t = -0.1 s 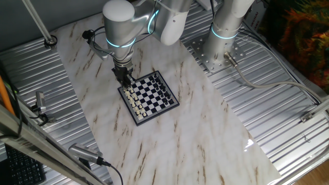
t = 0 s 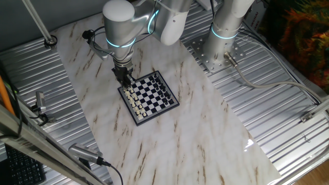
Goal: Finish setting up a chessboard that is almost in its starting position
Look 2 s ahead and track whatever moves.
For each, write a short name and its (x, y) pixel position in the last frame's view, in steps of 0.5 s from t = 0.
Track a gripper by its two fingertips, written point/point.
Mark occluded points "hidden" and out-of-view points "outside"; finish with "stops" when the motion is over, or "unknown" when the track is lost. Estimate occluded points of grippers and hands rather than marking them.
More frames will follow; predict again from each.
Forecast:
gripper: (125, 88)/(124, 87) (126, 89)/(123, 87) (126, 88)/(123, 86) (126, 86)/(123, 84) (125, 80)/(123, 77)

